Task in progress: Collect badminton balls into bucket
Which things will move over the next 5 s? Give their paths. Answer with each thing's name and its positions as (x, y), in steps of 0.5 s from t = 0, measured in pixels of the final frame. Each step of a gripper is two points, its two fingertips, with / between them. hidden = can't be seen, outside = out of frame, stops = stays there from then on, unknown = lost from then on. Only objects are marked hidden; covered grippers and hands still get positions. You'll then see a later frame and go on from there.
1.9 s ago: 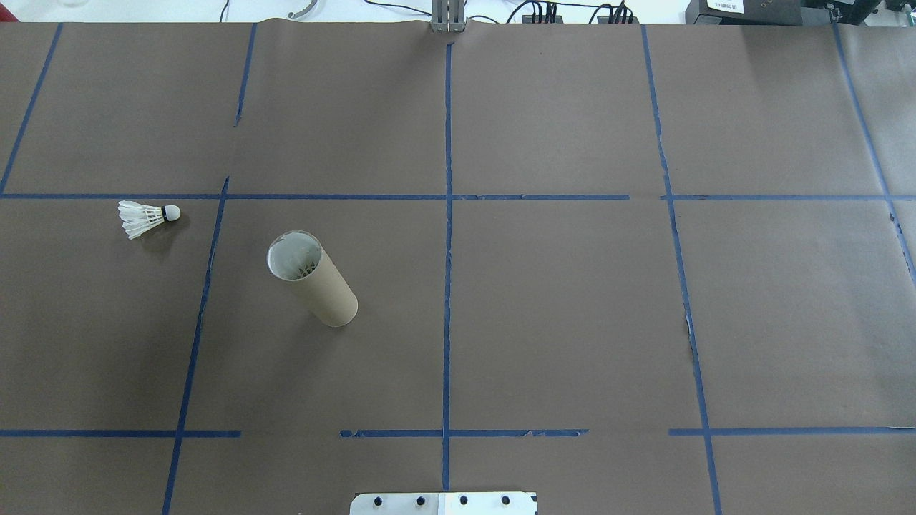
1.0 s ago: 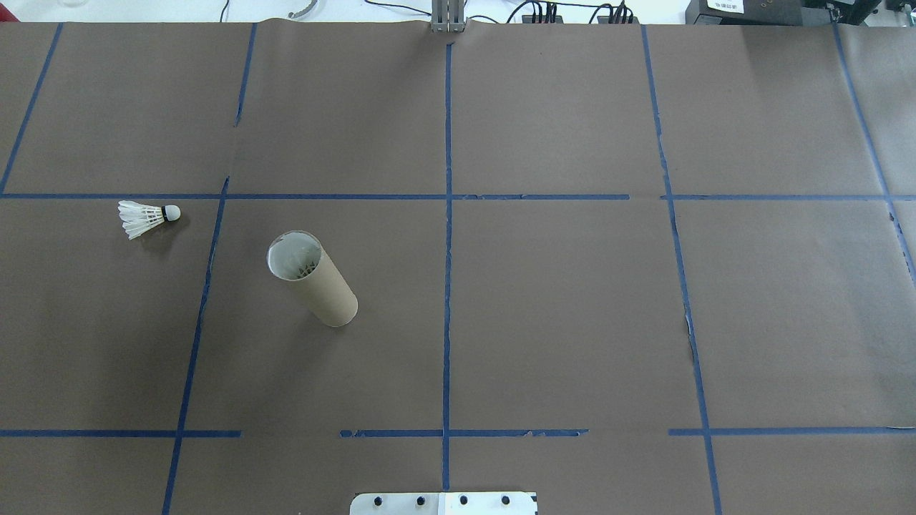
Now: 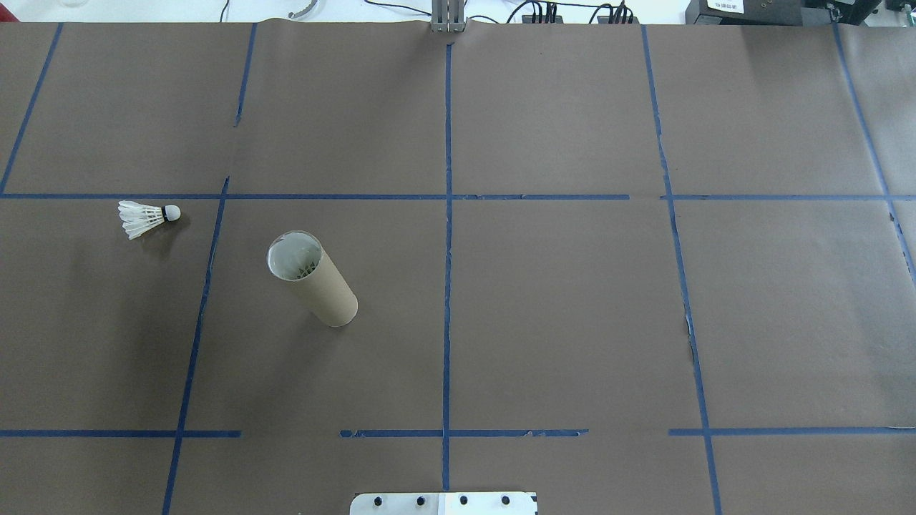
white feather shuttlecock: (147, 217) (147, 217) (147, 217) (147, 217) (147, 217) (149, 216) (151, 216) (153, 212) (135, 200) (118, 192) (73, 143)
black robot gripper: outside outside (113, 173)/(80, 193) (135, 185)/(103, 207) (143, 192)/(117, 213) (143, 207)/(134, 213) (146, 210)/(140, 214) (151, 202)/(145, 206) (137, 190)/(130, 195) (125, 180)/(118, 185) (94, 132)/(84, 133)

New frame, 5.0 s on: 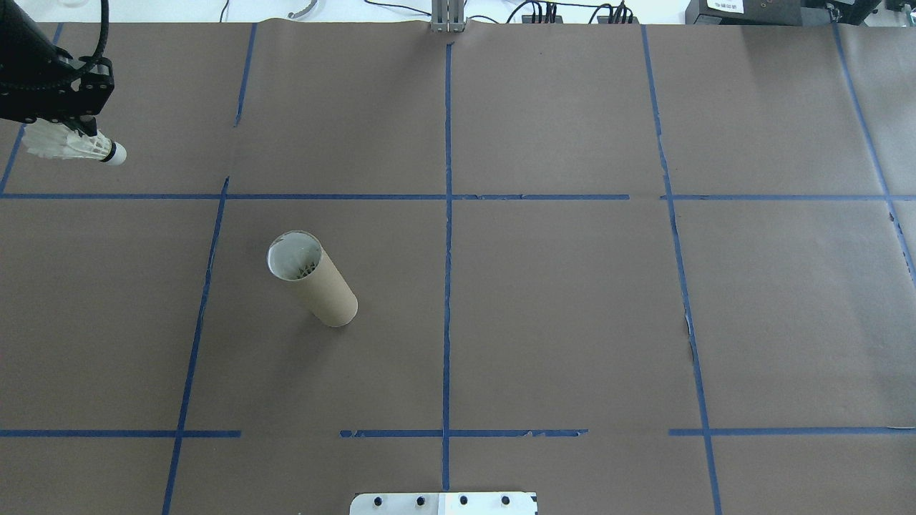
white feather shuttlecock: (73, 143) (116, 162) (222, 183) hidden hidden hidden hidden (293, 253) stops
black robot gripper: (94, 132)/(84, 133) (141, 152)/(129, 152) (248, 175)/(236, 175) (291, 205)/(280, 205) (302, 219)/(290, 219) (313, 223)/(277, 224) (328, 219)/(253, 222) (308, 168)/(225, 172) (182, 103)/(102, 94) (39, 65)/(11, 55) outside

